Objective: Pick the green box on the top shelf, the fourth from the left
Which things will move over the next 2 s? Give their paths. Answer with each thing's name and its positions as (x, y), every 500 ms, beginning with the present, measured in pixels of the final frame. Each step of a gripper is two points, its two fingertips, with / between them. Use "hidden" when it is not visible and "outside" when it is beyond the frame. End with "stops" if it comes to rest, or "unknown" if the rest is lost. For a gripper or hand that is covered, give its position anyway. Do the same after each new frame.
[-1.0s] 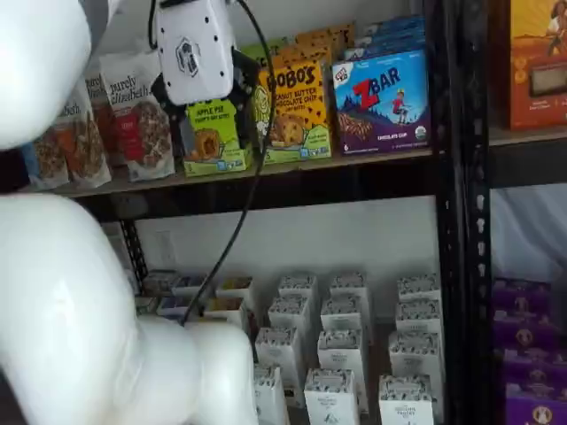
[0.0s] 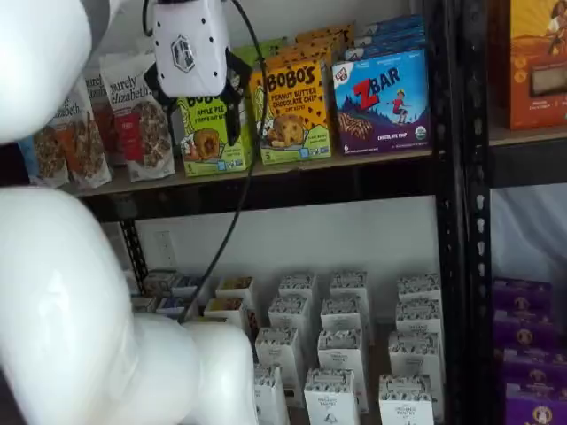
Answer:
white gripper with black fingers: (172, 151)/(232, 145) (175, 135)/(230, 130) (178, 120)/(228, 115) (180, 108)/(227, 102) (180, 105)/(225, 100)

